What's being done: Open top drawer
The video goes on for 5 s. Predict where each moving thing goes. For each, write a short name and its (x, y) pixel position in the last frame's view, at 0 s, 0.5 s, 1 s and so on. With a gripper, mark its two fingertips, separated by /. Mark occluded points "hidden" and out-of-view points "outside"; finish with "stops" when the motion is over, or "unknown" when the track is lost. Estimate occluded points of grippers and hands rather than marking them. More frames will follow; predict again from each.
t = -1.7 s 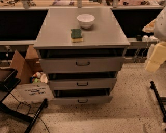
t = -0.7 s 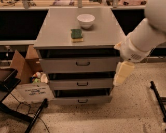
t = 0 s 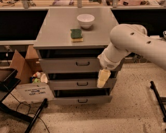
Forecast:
grey drawer with black handle: (82, 60) (82, 60) (82, 60) (82, 60) (82, 61) (82, 64) (82, 66) (83, 67) (83, 69) (83, 71) (83, 72)
robot gripper: (100, 87)/(98, 57) (98, 83)/(96, 55) (97, 80)/(96, 54) (97, 77)/(96, 53) (99, 74)/(99, 59) (101, 72)/(101, 66) (102, 73)/(102, 69) (103, 75)/(103, 71) (104, 78)/(104, 74) (105, 81)/(105, 78) (107, 84)/(107, 81)

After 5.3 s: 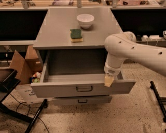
grey drawer with black handle: (83, 74) (83, 76) (84, 77) (84, 78) (83, 79) stops
robot gripper: (107, 87)/(107, 83) (109, 91)/(109, 87) (110, 94)/(110, 90) (110, 96)/(110, 92) (111, 98)/(110, 94) (111, 99)/(111, 95) (111, 101)/(111, 97) (111, 100)/(111, 96) (111, 100)/(111, 96) (110, 103)/(111, 91) (108, 107)/(110, 82)

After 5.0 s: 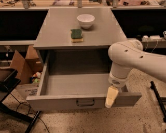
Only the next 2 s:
grey drawer with black handle: (84, 80) (83, 81) (83, 83) stops
robot gripper: (108, 107)/(110, 82) (113, 107)/(114, 92) (118, 107)/(117, 103) (118, 109)/(118, 104) (116, 108)/(116, 102)

